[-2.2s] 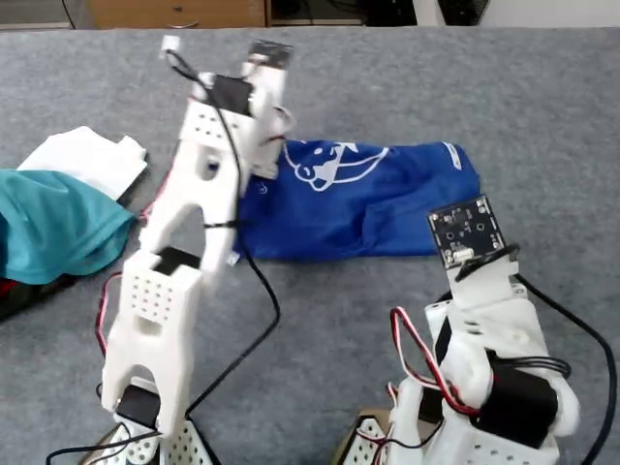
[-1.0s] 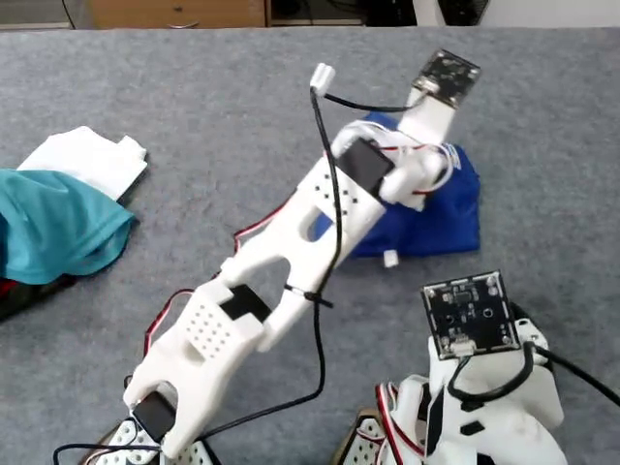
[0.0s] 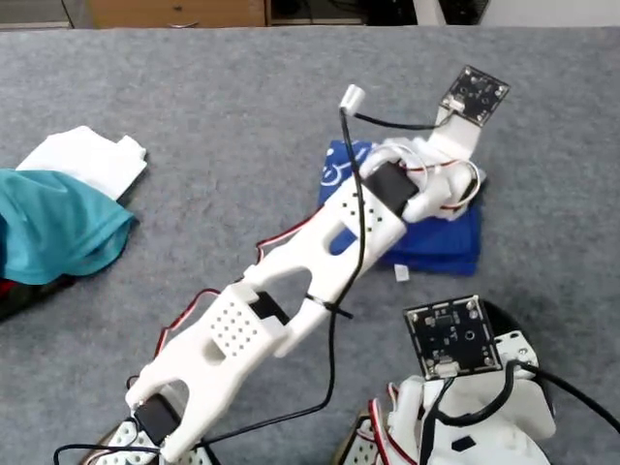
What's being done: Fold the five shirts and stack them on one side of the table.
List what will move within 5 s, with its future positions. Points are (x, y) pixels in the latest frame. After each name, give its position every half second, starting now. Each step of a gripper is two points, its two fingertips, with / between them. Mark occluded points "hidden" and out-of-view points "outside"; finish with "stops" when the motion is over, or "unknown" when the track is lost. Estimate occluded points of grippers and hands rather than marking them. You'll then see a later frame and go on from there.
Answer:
left gripper: (441, 196)/(458, 204) (404, 201)/(417, 207) (414, 196)/(425, 203) (417, 154)/(434, 164) (305, 134)/(324, 140) (172, 114)/(194, 113) (117, 118)/(138, 115) (109, 120)/(130, 116) (108, 120)/(129, 116) (108, 121)/(130, 118) (111, 125)/(132, 121)
right gripper: (459, 314)/(486, 306) (462, 314)/(489, 309) (462, 314)/(489, 309) (462, 310)/(489, 306) (458, 284)/(484, 280) (449, 227)/(469, 221) (445, 180)/(463, 176) (446, 180)/(463, 177) (447, 190)/(464, 189) (448, 204)/(466, 206) (450, 227)/(467, 228)

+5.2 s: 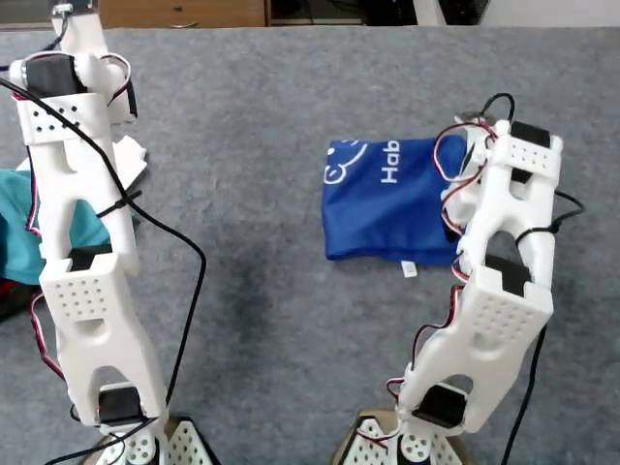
right gripper: (450, 235)/(468, 237) (450, 235)/(466, 237) (453, 234)/(468, 236) (452, 235)/(468, 238) (451, 237)/(467, 239) (451, 238)/(467, 240) (457, 237)/(472, 240) (462, 236)/(477, 240) (468, 238)/(482, 242) (467, 239)/(482, 243) (446, 192)/(463, 193)

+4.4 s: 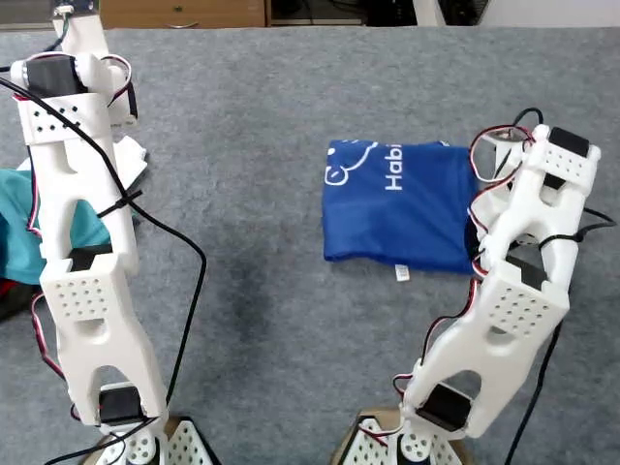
blue shirt with white print: (401, 204) (401, 204) (401, 204) (401, 202) (401, 202) (401, 202) (401, 202) (401, 202) (416, 206) (442, 213) (468, 220)
left gripper: (111, 127)/(133, 123) (111, 127)/(133, 123) (111, 127)/(133, 123) (111, 127)/(133, 123) (111, 127)/(133, 123) (102, 132)/(123, 128) (52, 158)/(75, 152) (45, 193)/(67, 187) (43, 207)/(64, 201) stops
right gripper: (470, 250)/(484, 254) (454, 198)/(472, 200) (428, 170)/(445, 169) (417, 152)/(434, 150) (388, 165)/(404, 163) (401, 167)/(418, 166) (423, 201)/(442, 201) (423, 218)/(438, 219) (441, 226)/(455, 228) (472, 227)/(486, 231) (503, 228)/(516, 235)

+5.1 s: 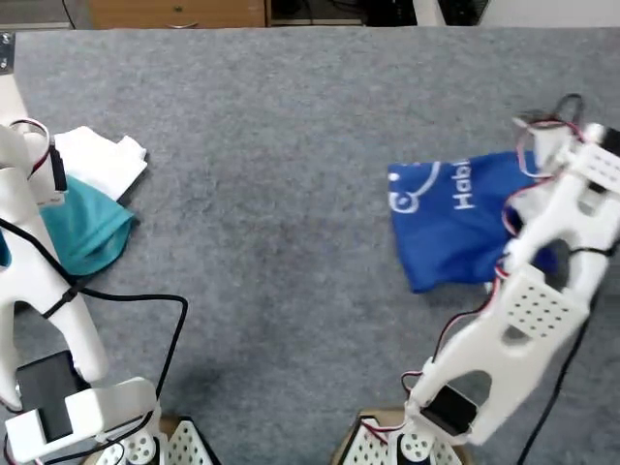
blue shirt with white print: (473, 221) (517, 225) (562, 230) (579, 232) stops
teal shirt: (50, 225) (50, 225) (50, 225) (50, 225) (50, 225) (50, 225) (50, 225) (50, 222) (51, 212) (58, 205) (67, 206)
left gripper: (43, 207)/(64, 201) (43, 209)/(65, 202) (44, 210)/(66, 203) (45, 211)/(66, 204) (46, 212)/(67, 205) (46, 213)/(68, 206) (17, 220)/(30, 209) (0, 220)/(5, 209) (0, 175)/(0, 170) (29, 114)/(50, 111) (57, 147)/(99, 147)
right gripper: (510, 229)/(522, 235) (552, 235)/(563, 243) (594, 242)/(604, 252) (596, 247)/(606, 256) (570, 249)/(582, 258) (544, 252)/(558, 261) (524, 268)/(539, 277) (500, 286)/(518, 294) (483, 298)/(502, 304) (493, 303)/(511, 310) (508, 309)/(524, 319)

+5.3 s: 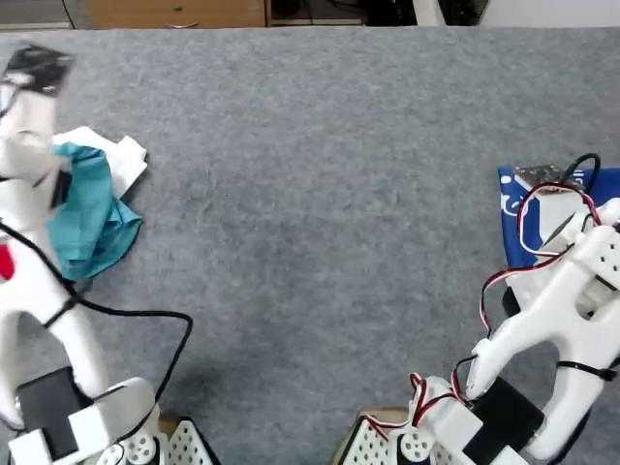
teal shirt: (67, 206) (67, 206) (67, 194) (131, 179) (239, 204) (236, 234) (178, 242) (120, 250) (129, 254) (139, 259) (138, 259)
left gripper: (32, 208)/(61, 205) (27, 228)/(49, 226) (51, 221)/(60, 221) (106, 153)/(118, 153) (208, 130)/(224, 129) (210, 193)/(223, 192) (107, 234)/(118, 232) (3, 275)/(13, 271) (38, 287)/(57, 284) (74, 299)/(102, 297) (63, 312)/(90, 308)
right gripper: (508, 309)/(524, 319) (508, 309)/(524, 319) (506, 313)/(523, 322) (497, 325)/(514, 334) (483, 339)/(500, 348) (469, 343)/(487, 348) (448, 336)/(466, 334) (427, 328)/(446, 320) stops

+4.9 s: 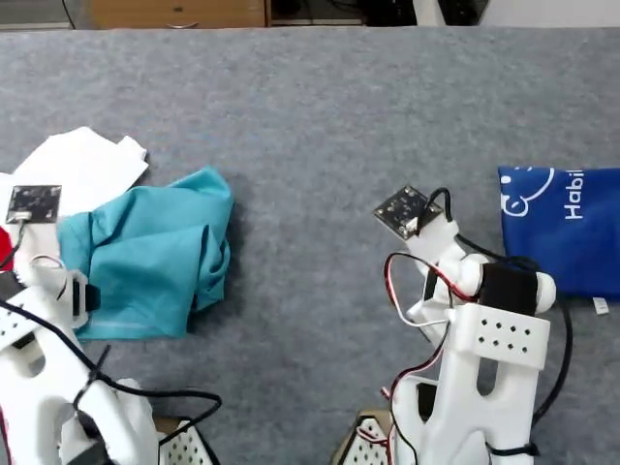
teal shirt: (139, 259) (135, 260) (135, 260) (135, 260) (135, 260) (130, 262) (116, 261) (96, 262) (94, 269) stops
left gripper: (69, 309)/(95, 306) (42, 324)/(70, 315) (46, 325)/(77, 316) (44, 322)/(75, 312) (42, 319)/(73, 309) (42, 308)/(51, 304) (11, 293)/(18, 288) (0, 302)/(0, 295) outside outside outside
right gripper: (424, 330)/(443, 322) (424, 330)/(443, 322) (424, 330)/(443, 322) (424, 330)/(443, 322) (424, 330)/(443, 322) (424, 330)/(443, 322) (423, 326)/(442, 318) (401, 298)/(419, 290) (307, 236)/(325, 227) (224, 203)/(241, 193) (183, 210)/(201, 199)

